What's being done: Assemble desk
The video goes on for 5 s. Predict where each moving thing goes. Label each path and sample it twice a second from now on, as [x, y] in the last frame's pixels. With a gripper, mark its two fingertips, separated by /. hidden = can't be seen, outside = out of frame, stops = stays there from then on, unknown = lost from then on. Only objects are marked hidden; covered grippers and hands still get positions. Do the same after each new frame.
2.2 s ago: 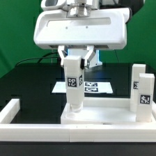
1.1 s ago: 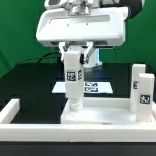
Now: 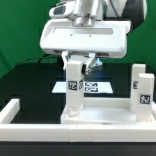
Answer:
white desk leg: [74, 88] [70, 88] [74, 93] [75, 92] [76, 92] [76, 92] [76, 92] [76, 92] [76, 92] [76, 92] [74, 92]
gripper: [71, 70]/[83, 71] [66, 71]/[78, 72] [70, 76]/[82, 78] [71, 76]/[84, 78] [65, 75]/[90, 78] [64, 75]/[92, 79] [61, 65]/[90, 68] [59, 60]/[88, 59] [63, 67]/[90, 67] [63, 77]/[91, 78] [70, 77]/[82, 78]

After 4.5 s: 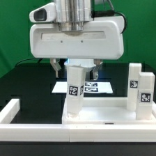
white desk leg: [76, 92] [74, 92] [73, 92] [72, 92] [72, 93] [71, 92] [71, 92] [72, 93] [73, 93] [74, 94] [73, 95]
gripper: [63, 77]/[91, 78] [70, 77]/[82, 78] [71, 77]/[81, 79] [73, 77]/[75, 80] [75, 79]/[72, 81] [74, 79]/[78, 83] [68, 80]/[85, 82] [63, 80]/[91, 81] [71, 80]/[83, 81] [73, 81]/[80, 83] [77, 82]/[74, 85]

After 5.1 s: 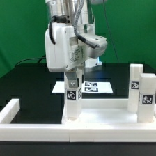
white desk leg: [73, 95] [74, 95] [77, 96] [77, 96] [70, 95] [70, 95] [71, 96] [74, 96] [74, 96] [74, 96] [76, 96]
gripper: [78, 82]/[75, 86] [81, 83]/[77, 86] [77, 81]/[86, 88] [65, 82]/[88, 86] [66, 83]/[78, 86] [70, 84]/[74, 87] [76, 85]/[71, 88] [76, 82]/[77, 89] [70, 81]/[84, 87] [62, 82]/[85, 86] [69, 82]/[77, 85]

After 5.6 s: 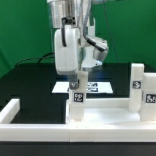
gripper: [76, 83]/[75, 87] [76, 82]/[76, 87] [74, 80]/[91, 87] [66, 84]/[94, 87] [68, 85]/[87, 87] [73, 86]/[82, 88] [74, 86]/[73, 88] [77, 85]/[73, 90] [79, 84]/[92, 88] [68, 83]/[95, 85] [69, 84]/[91, 85]

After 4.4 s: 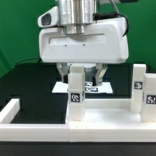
gripper: [71, 83]/[94, 85] [68, 83]/[92, 85] [73, 84]/[82, 85] [76, 83]/[75, 86] [78, 83]/[76, 87] [68, 84]/[81, 86] [67, 88]/[95, 87] [70, 88]/[83, 89] [72, 87]/[80, 89] [72, 87]/[80, 89] [71, 85]/[83, 91]

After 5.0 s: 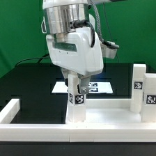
white desk leg: [77, 98] [77, 98] [77, 98] [77, 98] [76, 98] [74, 98] [75, 98] stops
gripper: [71, 85]/[83, 91] [63, 87]/[81, 91] [65, 84]/[91, 86] [63, 84]/[93, 83] [61, 87]/[85, 85] [66, 86]/[79, 86] [70, 86]/[80, 87] [74, 85]/[78, 88] [77, 85]/[76, 89] [79, 84]/[74, 88] [88, 77]/[79, 82]

